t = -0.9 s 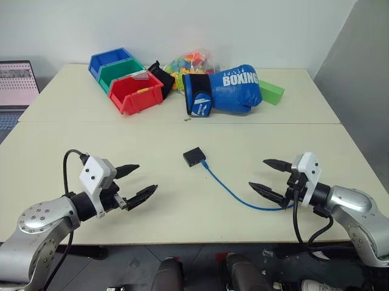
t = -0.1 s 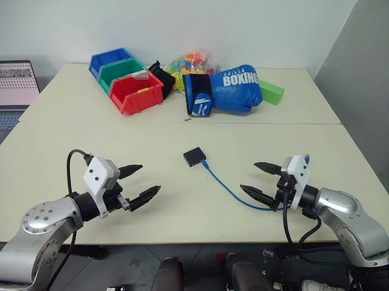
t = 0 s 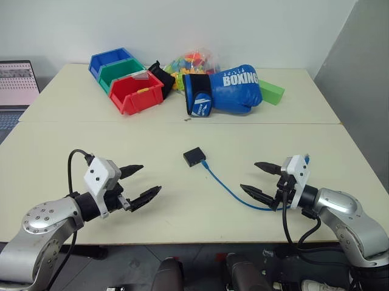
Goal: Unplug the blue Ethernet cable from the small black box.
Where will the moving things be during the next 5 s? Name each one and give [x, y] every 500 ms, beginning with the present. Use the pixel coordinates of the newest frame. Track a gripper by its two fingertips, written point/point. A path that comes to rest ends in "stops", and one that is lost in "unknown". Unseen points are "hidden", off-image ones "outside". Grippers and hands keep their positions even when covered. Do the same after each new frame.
small black box: [194, 156] [194, 156] [194, 156] [195, 158] [188, 166] [177, 177] [173, 179] [174, 181] [174, 184] stops
blue Ethernet cable: [262, 208] [262, 208] [262, 208] [264, 208] [267, 201] [263, 195] [261, 194] [260, 195] [259, 197] stops
left gripper: [144, 166]/[162, 187] [144, 166]/[161, 186] [143, 169]/[158, 189] [139, 167]/[154, 186] [162, 166]/[169, 180] [175, 166]/[180, 180] [177, 171]/[181, 178] [178, 174]/[181, 179] [179, 177]/[181, 183] stops
right gripper: [254, 164]/[239, 184] [229, 159]/[212, 176] [214, 158]/[198, 169] [210, 162]/[204, 166] [203, 161]/[202, 165] [192, 166]/[192, 172] [188, 167]/[188, 173] [186, 166]/[188, 179] [190, 166]/[188, 183] [193, 168]/[188, 186] [191, 170]/[187, 184]

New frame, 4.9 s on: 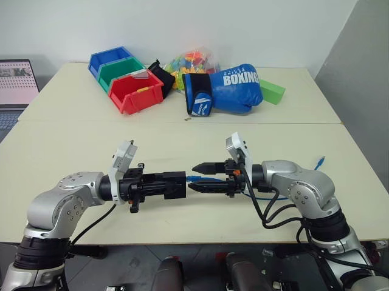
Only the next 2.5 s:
small black box: [174, 185] [176, 184] [177, 188] [166, 187] [162, 165] [138, 143]
blue Ethernet cable: [258, 198] [259, 201] [259, 203] [270, 201] [281, 195] [284, 194]
left gripper: [179, 179]/[181, 186] [181, 178]/[182, 185] [181, 182]/[183, 188] [171, 181]/[173, 187] [166, 160]/[169, 164] [141, 135]/[146, 139]
right gripper: [191, 169]/[187, 185] [189, 176]/[188, 180] [190, 179]/[189, 184] [218, 157]/[217, 160] [239, 137]/[235, 139] [214, 133]/[204, 150]

